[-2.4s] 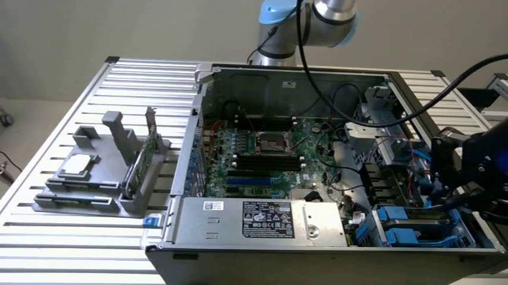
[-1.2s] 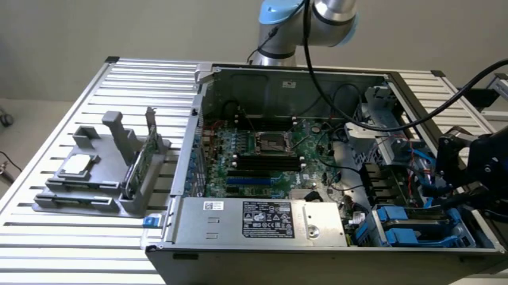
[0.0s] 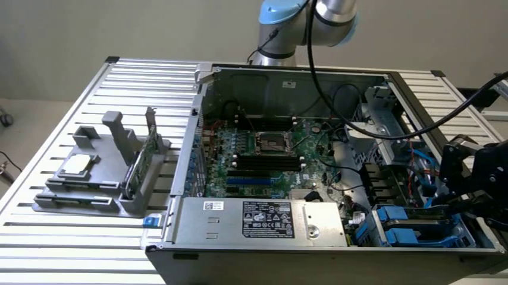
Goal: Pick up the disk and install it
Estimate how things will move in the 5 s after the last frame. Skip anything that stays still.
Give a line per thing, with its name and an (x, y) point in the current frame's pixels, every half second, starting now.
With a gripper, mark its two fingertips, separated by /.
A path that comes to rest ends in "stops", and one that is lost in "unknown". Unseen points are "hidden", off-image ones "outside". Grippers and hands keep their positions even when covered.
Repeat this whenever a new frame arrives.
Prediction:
gripper: (449, 212)/(440, 203) (449, 212)/(440, 203) (449, 212)/(440, 203) (448, 211)/(439, 202) (448, 210)/(440, 201) (450, 210)/(442, 201) (450, 209)/(441, 201) (447, 207)/(442, 202) (439, 206)/(435, 202) (435, 205)/(431, 201) (433, 205)/(429, 200)

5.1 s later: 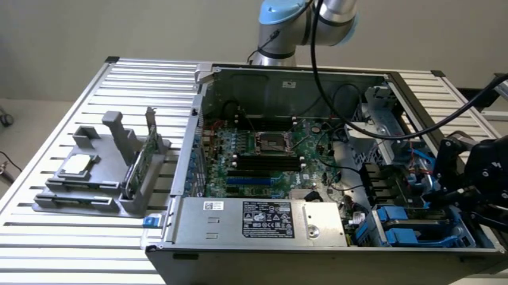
gripper: (433, 205)/(429, 200) (433, 205)/(430, 200) (435, 207)/(431, 202) (436, 209)/(432, 204) (437, 210)/(433, 205) (438, 211)/(434, 206) (438, 212)/(434, 207) (438, 212)/(435, 207) (440, 212)/(436, 207) (439, 212)/(435, 207) (435, 213)/(431, 208)

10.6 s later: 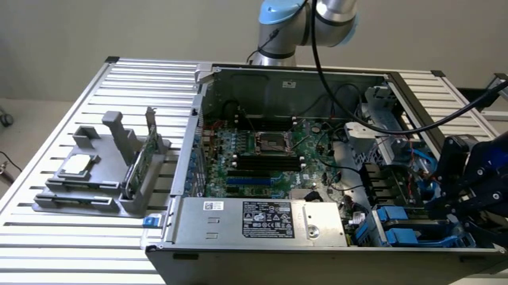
gripper: (435, 217)/(432, 212) (434, 216)/(431, 210) (432, 214)/(429, 208) (432, 214)/(430, 208) (431, 211)/(429, 206) (430, 209)/(427, 204) (430, 208)/(427, 203) (431, 209)/(429, 204) stops

